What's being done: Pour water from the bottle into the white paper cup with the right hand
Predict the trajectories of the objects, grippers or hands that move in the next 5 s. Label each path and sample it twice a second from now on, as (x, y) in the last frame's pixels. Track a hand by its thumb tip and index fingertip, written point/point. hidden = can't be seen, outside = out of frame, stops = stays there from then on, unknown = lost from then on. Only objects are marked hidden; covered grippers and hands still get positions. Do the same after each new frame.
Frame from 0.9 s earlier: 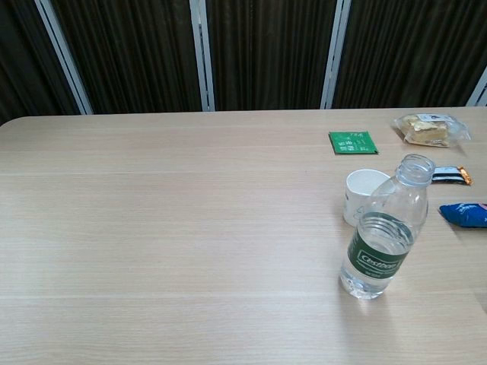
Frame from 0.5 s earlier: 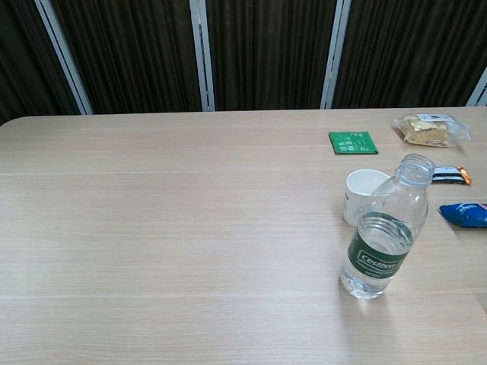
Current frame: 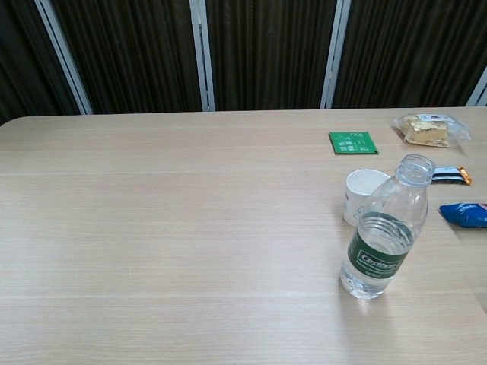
clear plastic water bottle with green label: (386, 230) (386, 230) (386, 230) (386, 230) (383, 231) (387, 221) (419, 183) (484, 130) (484, 141) (464, 154) (462, 152)
right robot hand: outside (485, 268)/(461, 161) (458, 277)/(398, 173) (411, 281)/(354, 183) (380, 278)/(333, 194) (373, 258)/(342, 204) (394, 219)/(376, 184) (463, 160)/(453, 126) (472, 170)/(462, 116) (452, 180)/(439, 142) (453, 176)/(437, 138)

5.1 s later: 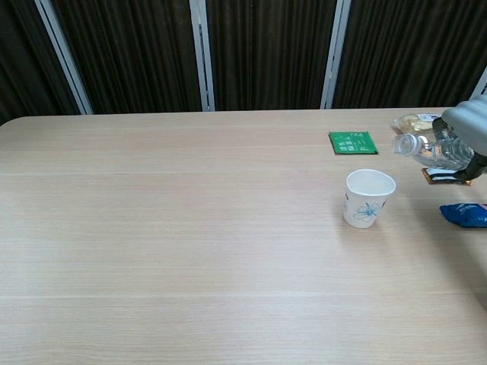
clear plastic water bottle with green label: (461, 151) (461, 146) (463, 139) (465, 139) (467, 138) (468, 137) (468, 136) (478, 153) (440, 188) (369, 229) (357, 224)
right robot hand: (454, 176)/(437, 138) (457, 170)/(438, 133) (460, 163)/(441, 127) (464, 162)/(443, 126) (466, 161)/(444, 125) (463, 160)/(444, 122) (449, 162)/(441, 117) (462, 177)/(449, 141) (421, 229)/(398, 193) (354, 269)/(331, 226) (348, 259)/(313, 194)

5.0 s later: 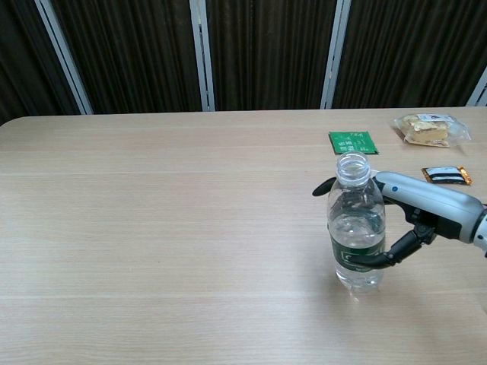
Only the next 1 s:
clear plastic water bottle with green label: (357, 224) (377, 221) (377, 221)
right robot hand: (348, 259)/(313, 194) (384, 252)/(348, 177) (457, 256)/(407, 157)

